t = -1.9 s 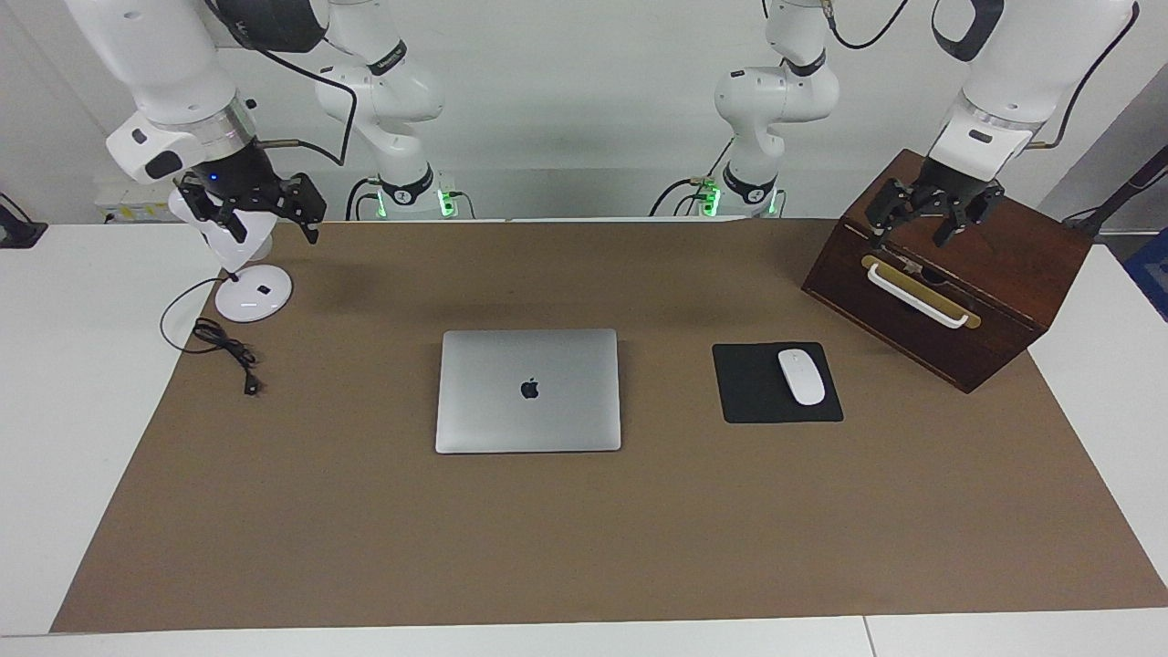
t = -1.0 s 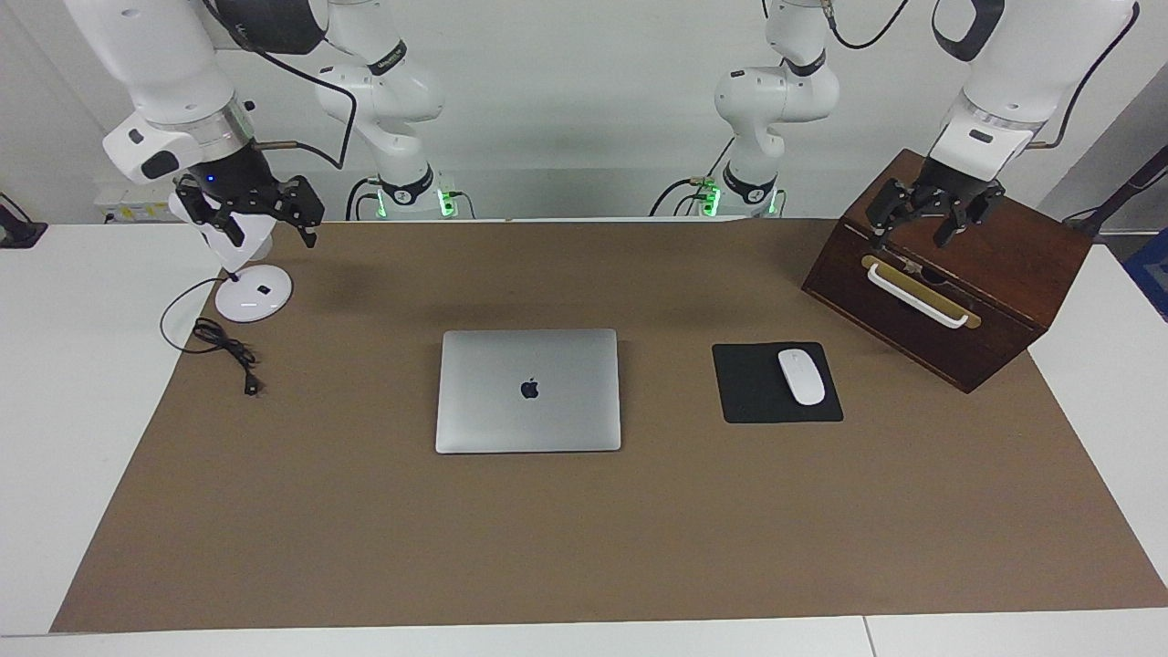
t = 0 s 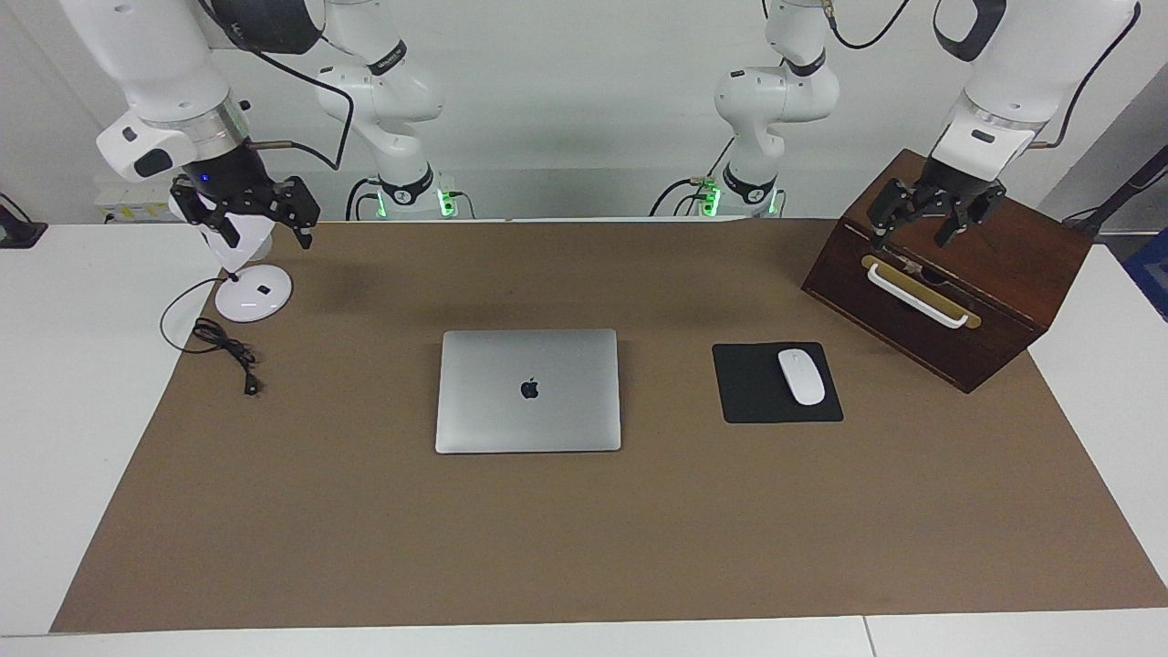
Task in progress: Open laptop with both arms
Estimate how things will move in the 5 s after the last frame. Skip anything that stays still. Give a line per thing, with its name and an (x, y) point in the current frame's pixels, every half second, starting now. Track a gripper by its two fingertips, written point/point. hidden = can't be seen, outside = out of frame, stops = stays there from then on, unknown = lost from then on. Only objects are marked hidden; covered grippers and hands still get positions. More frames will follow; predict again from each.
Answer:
robot's left gripper: (878, 245)/(937, 242) (880, 246)/(936, 243) (904, 251)/(920, 250) (910, 256)/(910, 255) (899, 277)/(899, 277) (838, 296)/(839, 296) (761, 298)/(762, 298) (698, 295)/(699, 295) (649, 307)/(650, 307) (634, 324)/(634, 324) (625, 337)/(625, 337)
robot's right gripper: (237, 242)/(305, 244) (234, 243)/(302, 245) (224, 249)/(291, 252) (225, 249)/(291, 253) (259, 264)/(306, 264) (313, 266)/(344, 266) (384, 260)/(407, 257) (434, 263)/(450, 262) (489, 278)/(503, 279) (496, 292)/(510, 298) (496, 301)/(510, 308)

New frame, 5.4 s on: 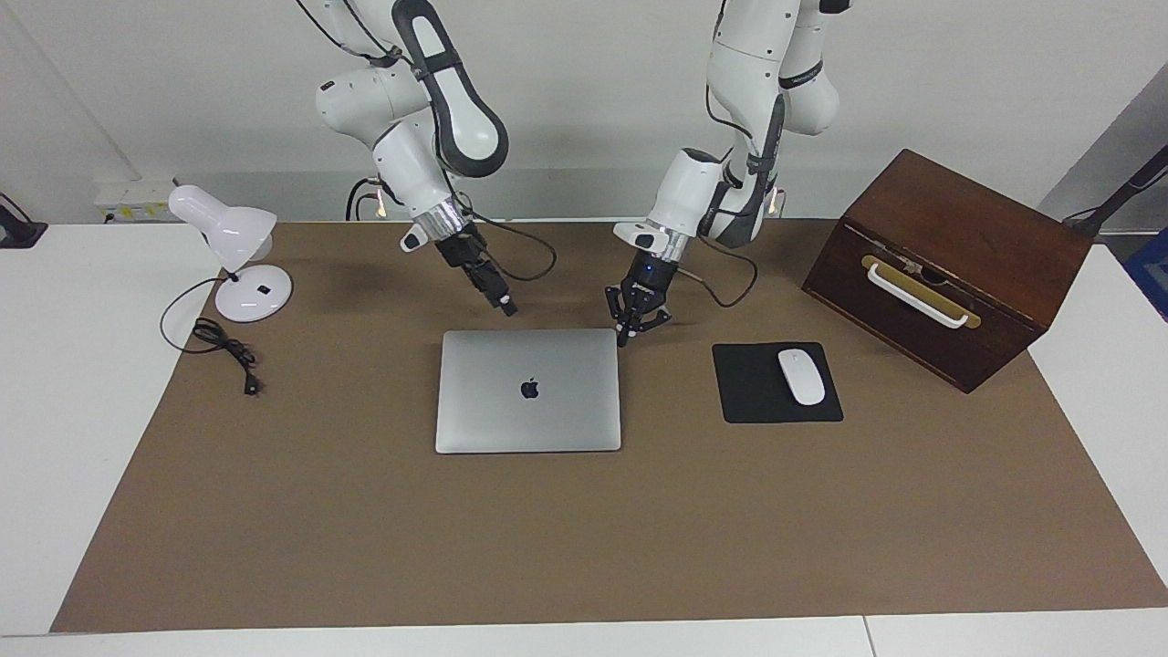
robot's right gripper: (498, 305)/(512, 313) (501, 313)/(516, 321) (508, 327)/(523, 337) (510, 336)/(523, 345) (515, 341)/(528, 349) (517, 346)/(530, 354) (517, 355)/(528, 361) (514, 372)/(522, 376) (520, 388)/(528, 391) (504, 407)/(510, 409) (489, 432)/(496, 436)

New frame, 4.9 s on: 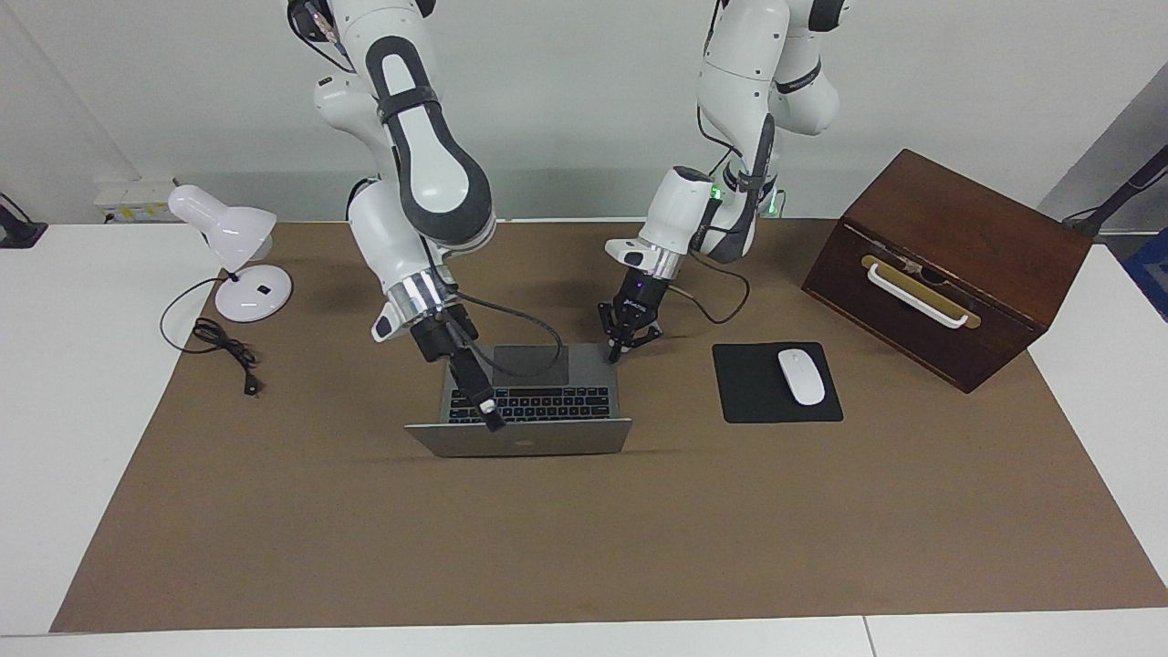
robot's left gripper: (612, 362)/(613, 363) (612, 362)/(613, 363) (612, 363)/(613, 363) (613, 364)/(614, 364) (628, 360)/(629, 360) (646, 350)/(647, 350) (680, 343)/(681, 343) (729, 326)/(729, 326) (788, 304)/(789, 304) (830, 280)/(867, 289) (854, 266)/(911, 270)
robot's right gripper: (493, 425)/(499, 428) (492, 439)/(500, 442) (545, 384)/(551, 377) (492, 359)/(503, 327) (380, 381)/(410, 340) (317, 395)/(371, 368) (208, 324)/(280, 311) (167, 265)/(245, 264) (224, 261)/(293, 255) (225, 263)/(297, 253) (243, 264)/(313, 256)

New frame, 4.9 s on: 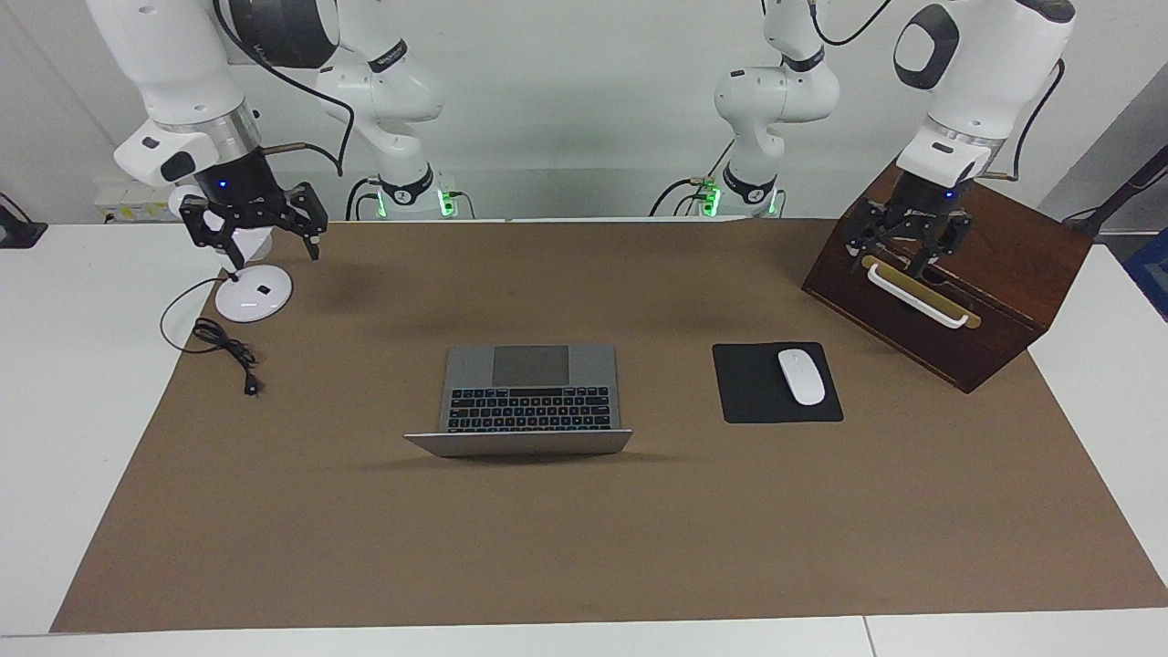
robot's left gripper: (852, 268)/(910, 273) (882, 251)/(939, 250) (894, 254)/(950, 250) (892, 257)/(948, 252) (888, 253)/(944, 248) (889, 249)/(945, 245) stops
robot's right gripper: (243, 264)/(312, 256) (243, 264)/(313, 257) (243, 262)/(313, 254) (226, 254)/(301, 243) (219, 256)/(295, 244) (219, 253)/(293, 247) stops

